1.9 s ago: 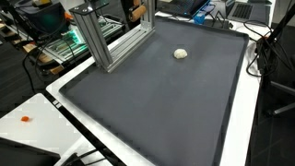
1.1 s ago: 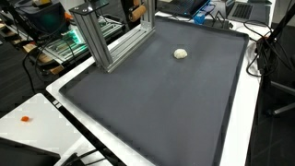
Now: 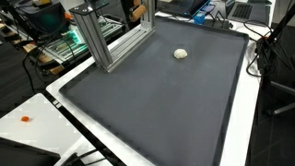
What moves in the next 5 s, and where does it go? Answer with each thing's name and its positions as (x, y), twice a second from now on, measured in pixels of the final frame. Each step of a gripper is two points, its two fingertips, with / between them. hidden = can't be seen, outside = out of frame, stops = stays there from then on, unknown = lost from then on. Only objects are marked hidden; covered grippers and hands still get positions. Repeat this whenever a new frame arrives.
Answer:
wooden hand roller: (137, 9) (138, 8) (142, 6) (141, 6) (140, 7) (139, 7) (137, 7) (136, 8) (136, 8) (141, 7) (154, 5)

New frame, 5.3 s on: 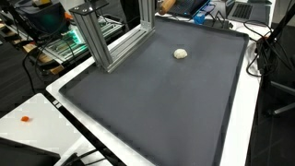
wooden hand roller: (166, 4) (176, 9) (178, 12) (182, 23) (184, 31) (185, 39) (183, 40) (180, 39) (182, 41) (186, 45) (185, 45)
black robot gripper: outside outside outside (179, 6)/(186, 3) (180, 15)/(188, 12) (181, 24)/(191, 21) (178, 25)/(188, 23) (177, 25)/(186, 22) (178, 26)/(188, 24) (182, 30)/(191, 27) (181, 30)/(191, 28)

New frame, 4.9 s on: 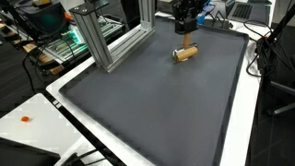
wooden hand roller: (186, 46) (183, 44) (181, 43) (177, 42) (178, 42) (180, 42) (182, 42) (181, 42) stops
black robot gripper: (182, 31)/(192, 28) (179, 29)/(188, 26) (179, 29)/(185, 25) (176, 28)/(181, 25) (176, 28)/(180, 24) (180, 28)/(182, 24) (183, 29)/(184, 24) (182, 29)/(182, 24) (181, 29)/(180, 25) stops

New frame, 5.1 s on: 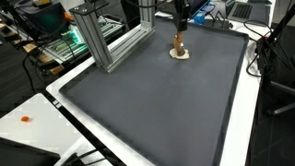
wooden hand roller: (179, 42) (183, 42) (187, 42) (183, 42) (179, 42) (175, 43) (173, 43) (177, 42) (184, 42) (189, 42) (188, 41)
black robot gripper: (182, 29)/(179, 24) (186, 29)/(182, 24) (189, 28)/(186, 24) (186, 28)/(183, 24) (182, 29)/(179, 25) (178, 29)/(175, 25) (177, 30)/(174, 26) (181, 29)/(177, 25) (187, 29)/(183, 24) (191, 29)/(188, 24) (190, 27)/(188, 23)

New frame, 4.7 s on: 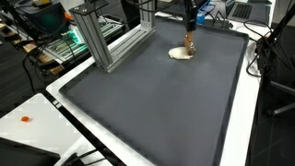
wooden hand roller: (189, 42) (187, 40) (183, 28) (175, 17) (160, 12) (149, 9) (147, 6) (145, 6) (142, 7) (140, 8) (138, 8)
black robot gripper: (191, 29)/(188, 24) (189, 26)/(188, 22) (184, 11)/(184, 9) (180, 0)/(182, 0) outside outside outside outside outside outside outside

